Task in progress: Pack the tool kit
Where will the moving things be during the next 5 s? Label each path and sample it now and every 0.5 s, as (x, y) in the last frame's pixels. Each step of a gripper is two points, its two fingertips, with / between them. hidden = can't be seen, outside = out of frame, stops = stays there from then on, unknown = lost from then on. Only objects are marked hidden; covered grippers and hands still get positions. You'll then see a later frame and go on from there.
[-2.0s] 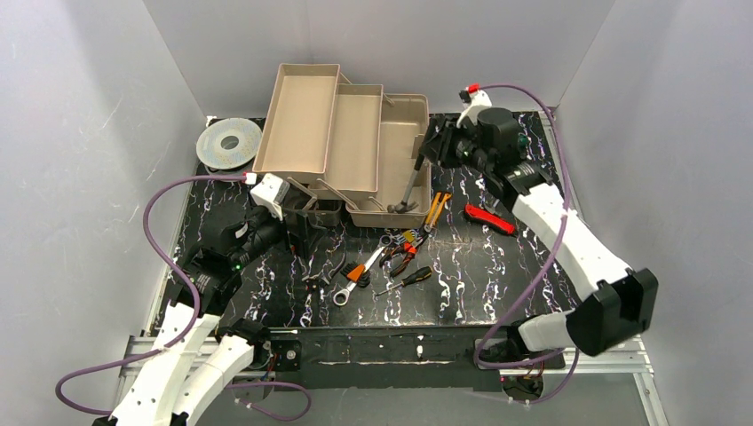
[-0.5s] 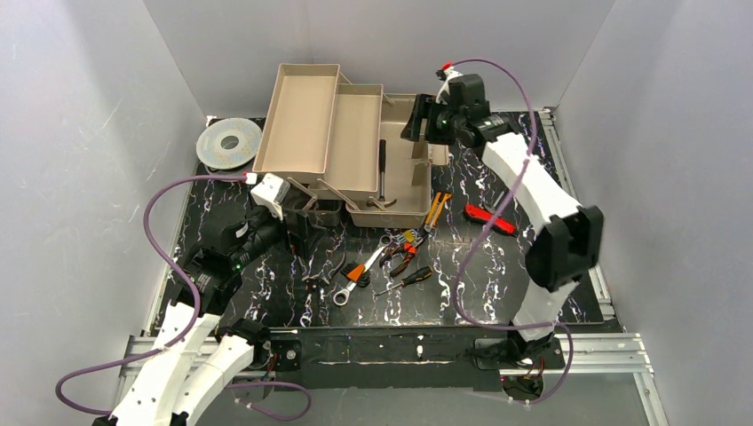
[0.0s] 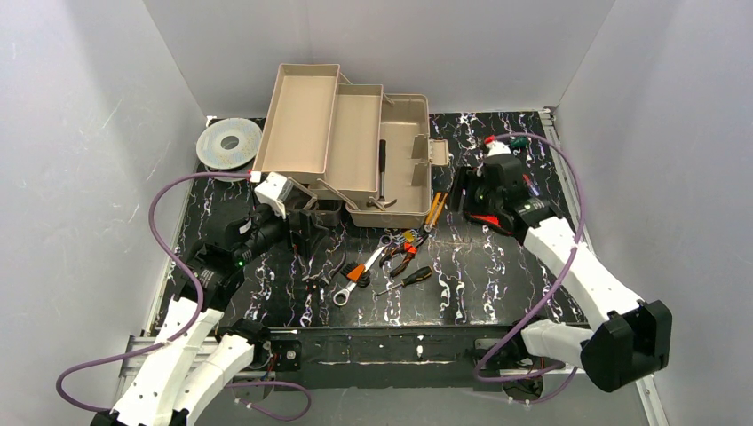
robot's right gripper: (445, 198)/(470, 201) (456, 226)/(483, 236) (464, 230)/(490, 240) (490, 210)/(510, 229) (502, 214)/(510, 239) (509, 220)/(511, 241) (516, 225)/(516, 226) (524, 205)/(525, 212) (501, 197)/(511, 223) (491, 194)/(496, 222) (493, 207)/(493, 223)

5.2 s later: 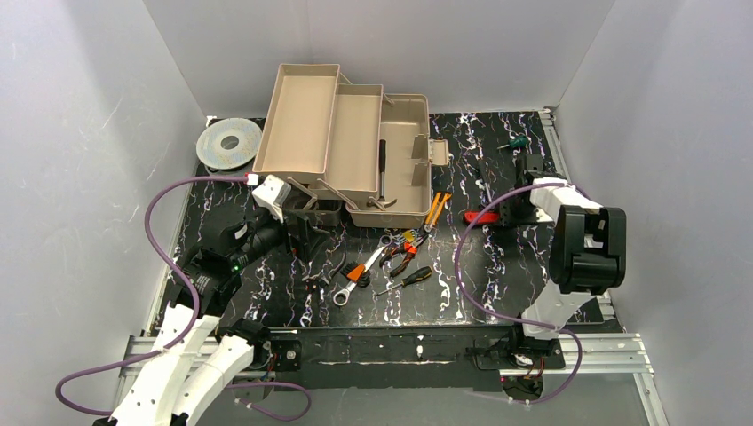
red utility knife: (488, 217) (487, 193) (407, 133) (378, 132) (358, 140) stops
robot's left gripper: (302, 214)/(330, 232) (302, 214)/(330, 232) (303, 214)/(332, 232) (303, 214)/(331, 231) (302, 214)/(331, 231) (305, 215)/(334, 230) (313, 220)/(343, 232) (327, 243)/(355, 254) (328, 253)/(355, 261) stops
robot's right gripper: (498, 214)/(498, 223) (492, 183)/(497, 192) (402, 122)/(410, 125) (358, 128)/(368, 130) (369, 129)/(394, 128) (424, 181)/(452, 176) (439, 226)/(469, 225) (438, 234)/(467, 235) (418, 255)/(447, 254) (413, 257)/(444, 261) (418, 255)/(444, 270)

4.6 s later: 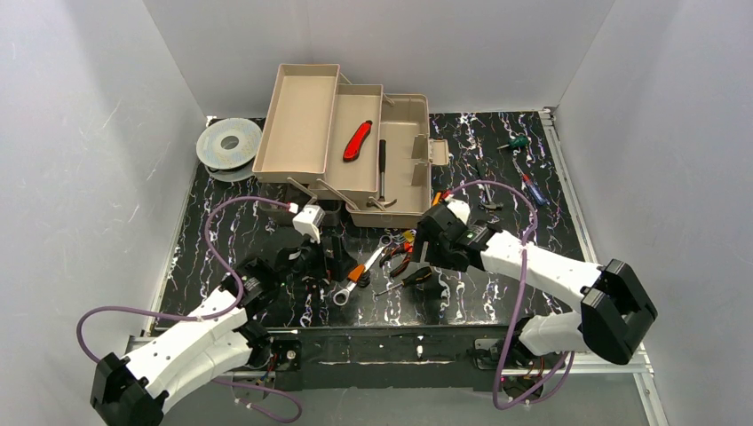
black and yellow screwdriver: (406, 281) (406, 281) (410, 281) (414, 290) (408, 273) (401, 253) (394, 237) (377, 223) (334, 188) hidden (305, 141)
robot's left gripper: (330, 254)/(357, 262) (330, 253)/(357, 262) (328, 255)/(355, 265) (340, 259)/(364, 271) (363, 252)/(385, 265) (382, 241)/(400, 252) (396, 244)/(407, 253) (397, 249)/(399, 250) (321, 162)/(325, 163) (306, 131)/(309, 131) (296, 125)/(329, 131)
robot's right gripper: (415, 257)/(446, 264) (419, 257)/(443, 272) (419, 267)/(428, 273) (426, 264)/(430, 266) (409, 245)/(413, 245) (400, 243)/(404, 240) (399, 233)/(403, 231) (391, 228)/(408, 223) (426, 217)/(451, 219) (433, 232)/(456, 230) (440, 242)/(463, 243)

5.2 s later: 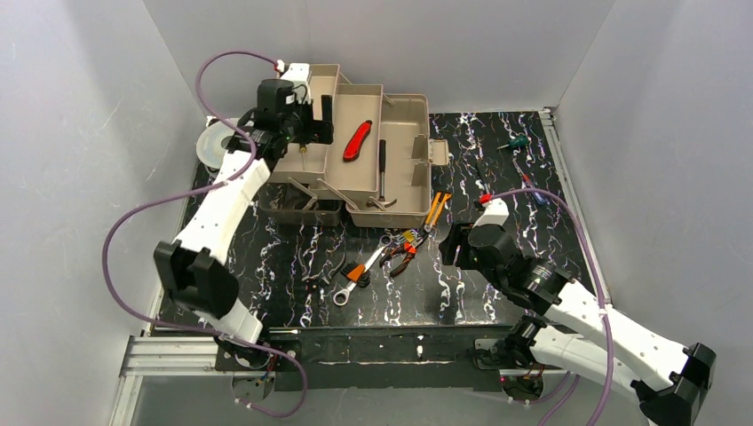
hex key set in orange holder: (355, 274) (355, 274) (355, 274) (355, 274) (355, 274) (357, 263) (361, 234) (328, 139) (299, 148) stops
robot's left gripper: (298, 123)/(332, 127) (339, 183)/(372, 195) (353, 238)/(380, 255) (345, 260)/(371, 274) (351, 267)/(372, 278) (347, 266)/(367, 275) (349, 225)/(372, 235) (314, 141)/(340, 145) (285, 143)/(315, 141) (265, 146)/(300, 139) (266, 212)/(299, 205)
robot's right gripper: (440, 244)/(463, 244) (451, 239)/(474, 244) (455, 222)/(474, 232) (443, 235)/(461, 245) (443, 234)/(461, 244) (443, 233)/(460, 243) (443, 231)/(460, 241) (442, 228)/(460, 237) (444, 229)/(463, 238) (448, 230)/(470, 239) (452, 226)/(474, 234)

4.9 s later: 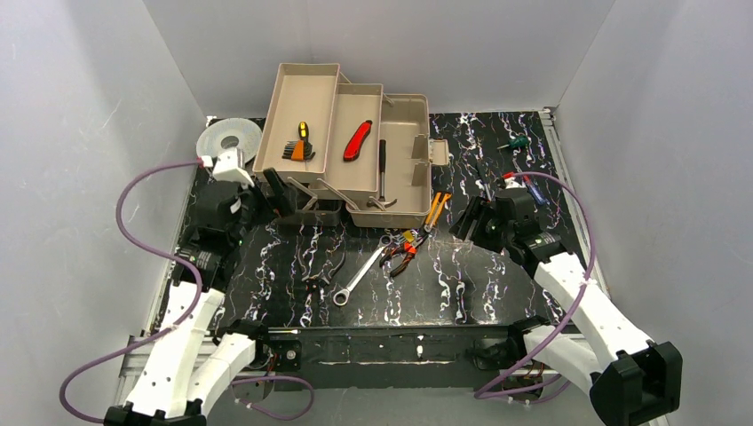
black-handled pliers: (319, 273) (319, 273) (319, 273) (319, 273) (319, 273) (322, 270) (325, 248) (320, 200) (313, 146) (306, 93) (305, 103)
robot's left gripper: (261, 195)/(295, 189) (288, 248)/(321, 244) (292, 253)/(323, 250) (290, 265)/(314, 258) (296, 269)/(307, 265) (304, 265)/(307, 264) (307, 233)/(310, 232) (297, 155)/(300, 154) (281, 111)/(284, 109) (287, 79)/(289, 77) (285, 91)/(293, 84)

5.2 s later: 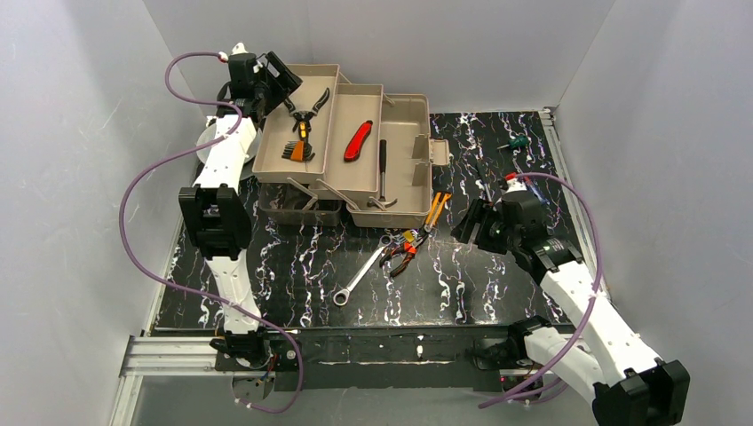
small claw hammer: (485, 188) (485, 188) (485, 188) (485, 188) (485, 188) (488, 186) (491, 167) (444, 167) (406, 159) (382, 144) (358, 129)
robot's left gripper: (279, 95)/(298, 79) (275, 80)/(299, 66) (324, 175)/(350, 176) (322, 242)/(346, 247) (323, 256)/(347, 264) (328, 252)/(350, 265) (321, 251)/(346, 262) stops
robot's right gripper: (453, 230)/(477, 237) (461, 214)/(486, 224) (470, 194)/(493, 204) (471, 183)/(493, 188) (481, 193)/(498, 197) (491, 201)/(491, 201) (493, 175)/(493, 175) (435, 175)/(436, 175) (405, 174)/(405, 174) (380, 154)/(381, 154) (349, 158)/(361, 160)

